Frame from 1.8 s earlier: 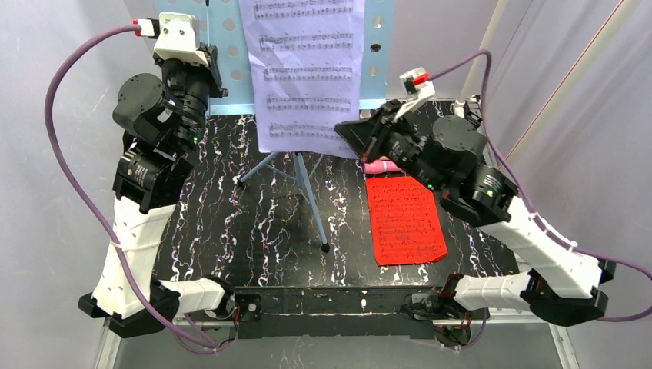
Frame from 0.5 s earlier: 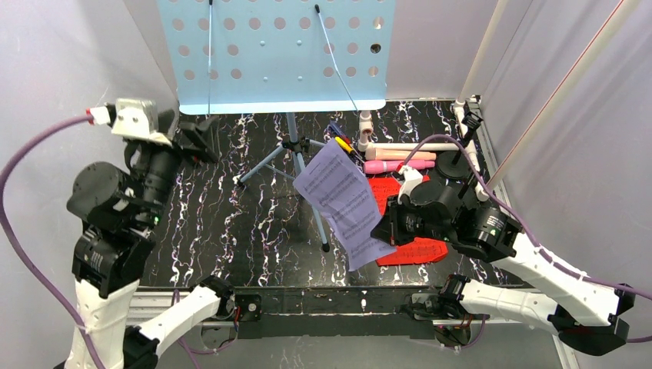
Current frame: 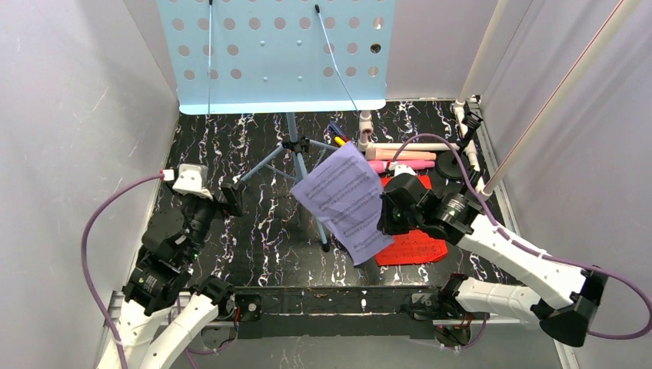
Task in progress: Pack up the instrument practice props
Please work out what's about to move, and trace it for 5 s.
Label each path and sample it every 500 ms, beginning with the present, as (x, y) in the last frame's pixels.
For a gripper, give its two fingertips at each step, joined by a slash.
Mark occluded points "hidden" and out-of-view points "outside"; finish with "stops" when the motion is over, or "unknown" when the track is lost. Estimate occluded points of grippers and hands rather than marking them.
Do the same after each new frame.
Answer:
lavender sheet music page: (346, 201) (362, 205) (391, 215) (399, 214) (408, 215) (412, 218) stops
left gripper: (241, 215)/(239, 188) (237, 215)/(235, 187) (236, 215)/(234, 187) (235, 216)/(233, 188) (235, 216)/(233, 188) (235, 216)/(233, 188) (236, 216)/(234, 188) (246, 216)/(245, 188) (255, 219)/(260, 189) (270, 212)/(279, 186) (280, 187)/(289, 166)
right gripper: (379, 226)/(381, 229) (395, 222)/(398, 225) (413, 230)/(416, 232) (420, 226)/(423, 229) (429, 229)/(433, 233) (420, 233)/(449, 241) (420, 218)/(445, 223) (380, 207)/(401, 218) (334, 181)/(353, 198) (312, 161)/(332, 177) (303, 151)/(321, 165)

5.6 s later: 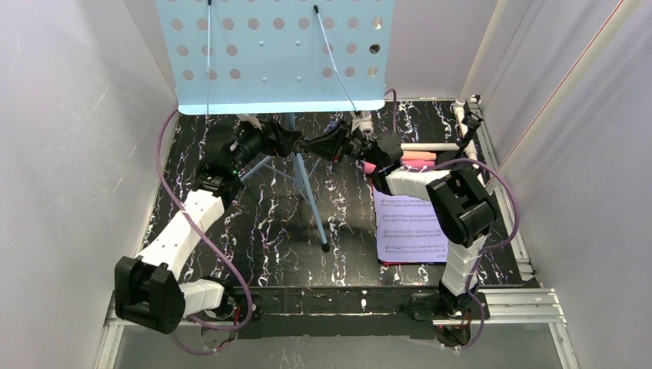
light blue tripod music stand: (280, 82) (272, 84) (257, 90) (257, 88) (263, 88) stops
left gripper: (295, 151)/(302, 135) (291, 149)/(297, 136) (280, 156)/(286, 144) (280, 154)/(286, 142) (285, 153)/(291, 141) stops
right gripper: (302, 145)/(306, 151) (298, 147)/(301, 154) (287, 154)/(290, 162) (287, 152)/(290, 161) (295, 154)/(292, 167) (302, 167)/(299, 189) (294, 177)/(309, 199) (294, 154)/(309, 173) (292, 156)/(304, 170) (290, 160)/(297, 167) (299, 161)/(310, 173)

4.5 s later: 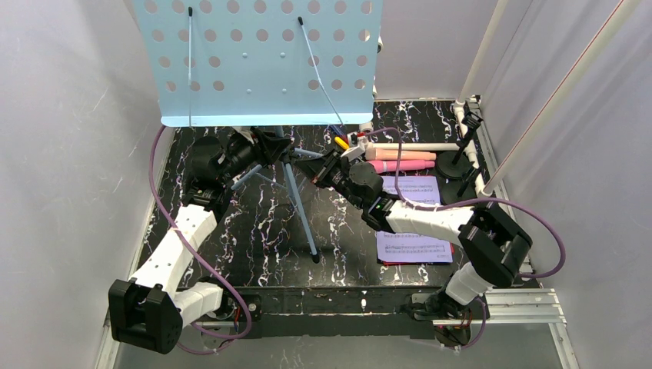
right gripper: (290, 160)/(296, 167) (299, 161)/(311, 173) (298, 159)/(311, 172) (298, 151)/(314, 169) (296, 151)/(310, 168) (292, 152)/(306, 168) (291, 153)/(304, 169) (291, 156)/(303, 170) (297, 166)/(309, 178) (305, 168)/(324, 185) (300, 155)/(316, 169)

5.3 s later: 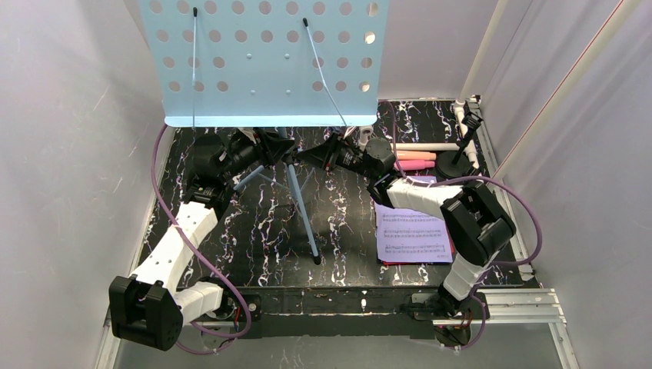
right gripper: (296, 154)/(309, 163) (293, 154)/(298, 161) (306, 151)/(306, 164) (318, 148)/(312, 168) (310, 148)/(308, 168) (302, 147)/(302, 166) (297, 152)/(296, 159) (298, 150)/(296, 158) (317, 146)/(303, 172) (306, 152)/(320, 176) (295, 155)/(310, 174)

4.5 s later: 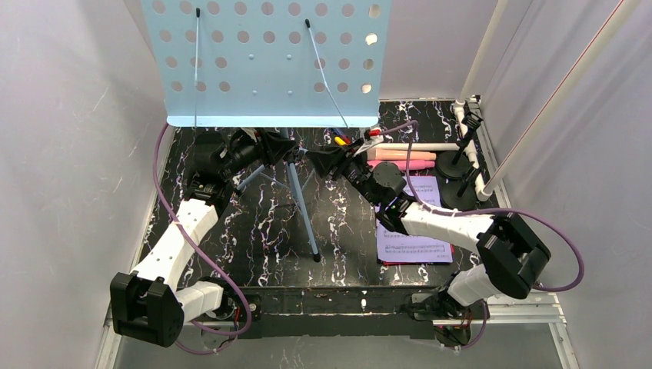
right gripper: (306, 153)/(321, 176) (295, 155)/(309, 173) (293, 155)/(298, 162) (310, 148)/(306, 164) (309, 148)/(316, 171) (299, 148)/(313, 168) (295, 154)/(300, 162) (297, 156)/(294, 164) (306, 175)/(294, 194) (307, 183)/(293, 199) (307, 187)/(295, 199)

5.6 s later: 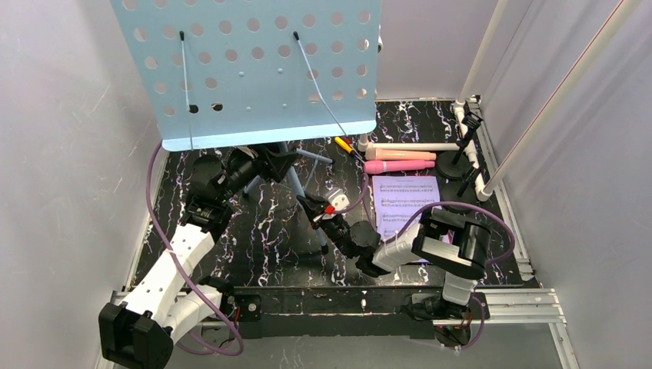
light blue tripod music stand: (258, 95) (262, 92) (264, 91) (264, 89) (261, 86) (257, 82) (264, 89) (257, 84) (252, 82) (260, 87) (267, 91)
left gripper: (285, 168)/(298, 155) (280, 158)/(291, 145) (274, 146)/(282, 134) (272, 141)/(280, 130) (271, 137)/(278, 127) (274, 137)/(280, 126) (276, 150)/(282, 139) (272, 142)/(278, 130) (269, 139)/(275, 127) (275, 148)/(281, 137) (278, 155)/(283, 144)
right gripper: (307, 193)/(296, 198) (306, 191)/(296, 196) (305, 190)/(295, 195) (302, 186)/(293, 191) (297, 180)/(288, 185) (291, 171)/(281, 176) (292, 175)/(281, 184) (287, 183)/(275, 193) (283, 186)/(272, 195) (288, 185)/(275, 190) (288, 197)/(274, 205)

